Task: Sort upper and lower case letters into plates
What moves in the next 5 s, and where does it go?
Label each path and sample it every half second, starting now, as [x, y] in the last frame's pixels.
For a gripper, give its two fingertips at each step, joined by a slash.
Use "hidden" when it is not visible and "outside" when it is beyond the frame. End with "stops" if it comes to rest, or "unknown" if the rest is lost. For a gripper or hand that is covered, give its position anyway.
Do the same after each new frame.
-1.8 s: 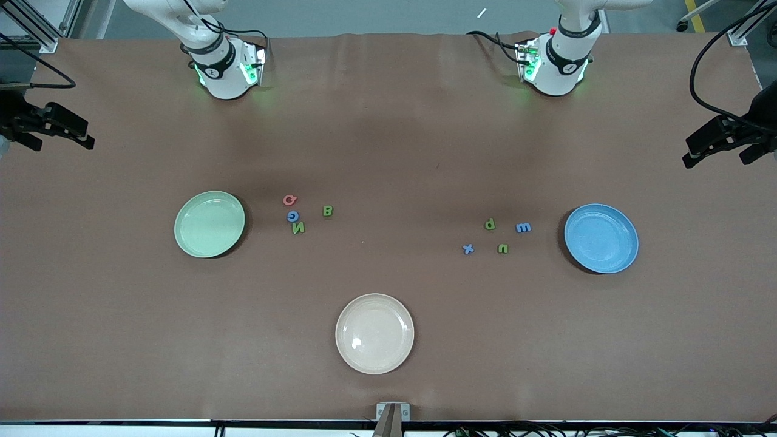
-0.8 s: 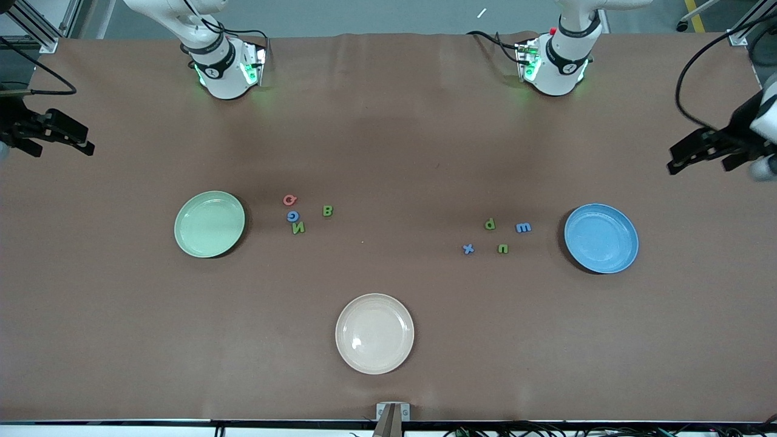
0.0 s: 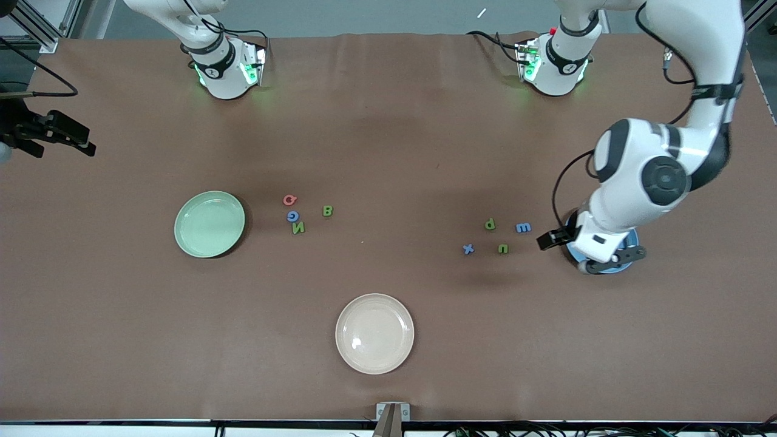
red letter Q: [289, 200] [289, 200] [289, 200] [289, 200] [289, 200] hidden hidden [289, 200] [289, 200] [284, 201] [269, 203]
robot's left gripper: [544, 247]/[578, 237] [514, 241]/[544, 232] [511, 233]/[540, 225] [511, 231]/[537, 224] [510, 235]/[531, 230] [514, 235]/[527, 232] [532, 229]/[546, 227] [592, 223]/[606, 225] [608, 230]/[622, 234] [604, 235]/[618, 239] [599, 234]/[625, 242]
robot's right gripper: [44, 153]/[92, 152] [60, 173]/[105, 172] [103, 197]/[143, 197] [173, 196]/[210, 200] [233, 198]/[266, 202] [261, 200]/[291, 204] [273, 204]/[301, 207] [278, 201]/[303, 205] [281, 199]/[301, 202] [286, 199]/[298, 201] [242, 207]/[255, 208]

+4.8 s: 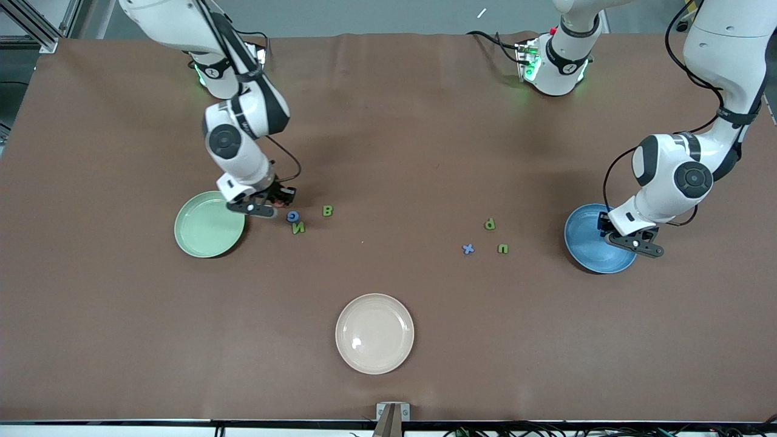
red letter Q: [279, 202] [258, 205] [236, 208] [218, 211] [218, 211] [218, 211] [218, 211] [218, 211] [218, 211] [218, 211] hidden
robot's left gripper: [603, 235]/[618, 239] [589, 229]/[622, 239] [546, 240]/[580, 242] [502, 254]/[533, 251] [493, 254]/[520, 251] [493, 252]/[515, 250] [497, 251]/[509, 250] [505, 248]/[513, 247] [547, 238]/[557, 237] [586, 230]/[595, 230] [589, 227]/[598, 229]
robot's right gripper: [274, 201]/[287, 203] [212, 213]/[225, 213] [209, 212]/[222, 212] [206, 211]/[227, 210] [202, 213]/[232, 212] [248, 209]/[279, 210] [273, 213]/[303, 215] [279, 215]/[304, 216] [282, 216]/[302, 217] [285, 218]/[295, 219] [238, 218]/[250, 218]

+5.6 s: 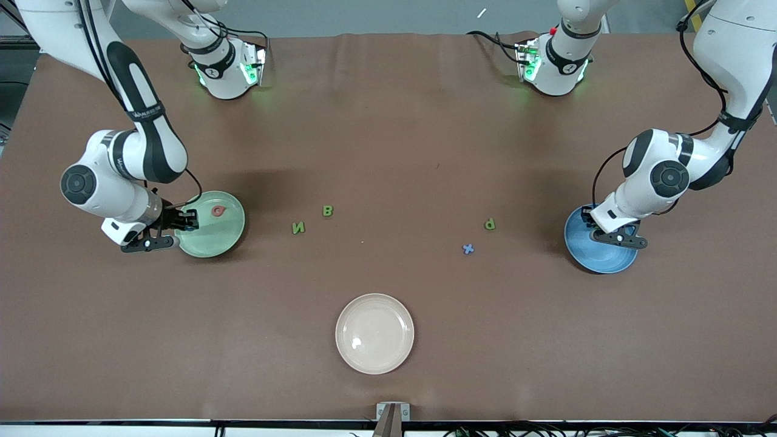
robot's left gripper: [590, 225]/[599, 227] [575, 227]/[607, 233] [539, 228]/[573, 229] [486, 229]/[517, 222] [475, 229]/[504, 219] [478, 231]/[498, 224] stops
robot's right gripper: [185, 228]/[196, 226] [193, 227]/[204, 225] [185, 225]/[211, 221] [226, 219]/[258, 216] [261, 224]/[292, 223] [276, 227]/[305, 227] [288, 229]/[313, 229] [294, 230]/[306, 230] [287, 225]/[298, 226] [234, 232]/[246, 231] [225, 225]/[236, 225]

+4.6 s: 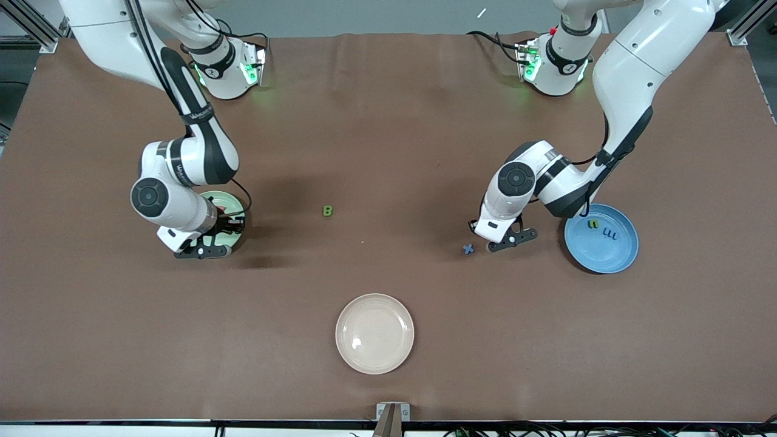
green letter B: [328, 211] [328, 211] [328, 211] [328, 211] [328, 211] hidden hidden [328, 211] [324, 212] [316, 213] [306, 215]
robot's left gripper: [482, 232]/[497, 226] [481, 231]/[497, 226] [480, 230]/[495, 225] [480, 228]/[493, 224] [482, 228]/[490, 225] [512, 233]/[521, 231] [577, 238]/[587, 237] [596, 246]/[606, 246] [596, 248]/[605, 248] [589, 250]/[615, 250] [549, 245]/[583, 241]
robot's right gripper: [229, 231]/[240, 230] [225, 225]/[235, 224] [221, 223]/[232, 222] [214, 222]/[236, 222] [229, 220]/[261, 220] [280, 209]/[311, 215] [302, 211]/[332, 216] [308, 210]/[334, 215] [316, 204]/[340, 208] [324, 206]/[333, 208] [303, 212]/[312, 213]

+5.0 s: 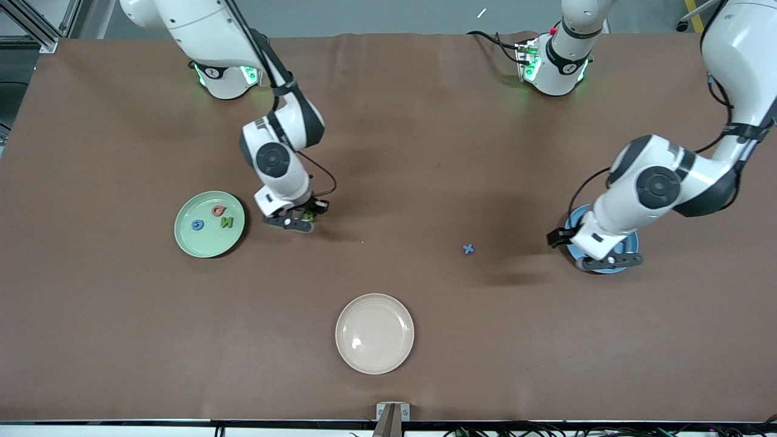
green letter B: [308, 215] [269, 221] [230, 226] [210, 230] stops
blue letter x: [467, 249] hidden hidden hidden hidden hidden hidden hidden hidden hidden [584, 242]
robot's left gripper: [554, 245]/[588, 242] [486, 251]/[518, 241] [456, 254]/[486, 244] [459, 254]/[481, 247] [459, 251]/[476, 246] [461, 250]/[472, 247] [467, 251]/[475, 248] [518, 240]/[527, 238] [580, 230]/[589, 230] [584, 237]/[593, 237] [581, 240]/[592, 240]
robot's right gripper: [307, 211]/[315, 213] [226, 226]/[235, 226] [198, 225]/[207, 223] [205, 226]/[215, 225] [192, 227]/[221, 222] [163, 216]/[198, 212] [107, 214]/[148, 212] [80, 212]/[123, 211] [77, 212]/[120, 212] [53, 202]/[98, 203] [46, 202]/[93, 203]

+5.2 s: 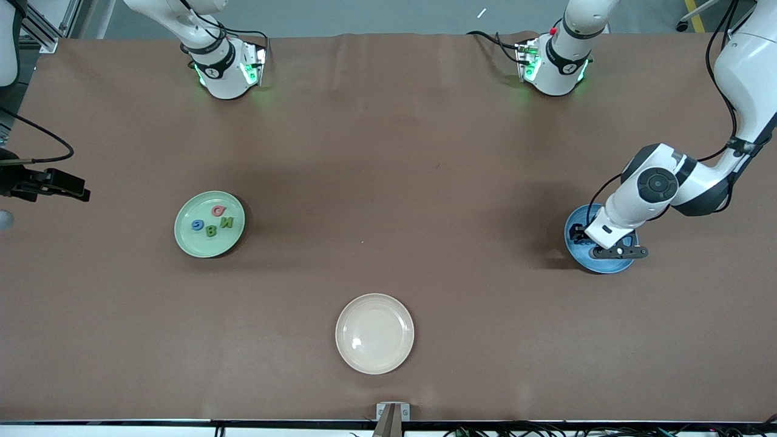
robot's left gripper: [578, 241]/[601, 241] [596, 236]/[631, 234] [624, 213]/[661, 210] [640, 204]/[679, 201] [640, 203]/[679, 201] [636, 202]/[676, 201] [640, 213]/[684, 213] [637, 210]/[682, 212] [652, 203]/[703, 206] [668, 191]/[720, 193] [669, 191]/[721, 192]
robot's right gripper: [38, 197]/[87, 197] [55, 193]/[103, 191] [51, 178]/[99, 176] [45, 164]/[94, 162] [38, 154]/[87, 152] [28, 149]/[78, 148] stops

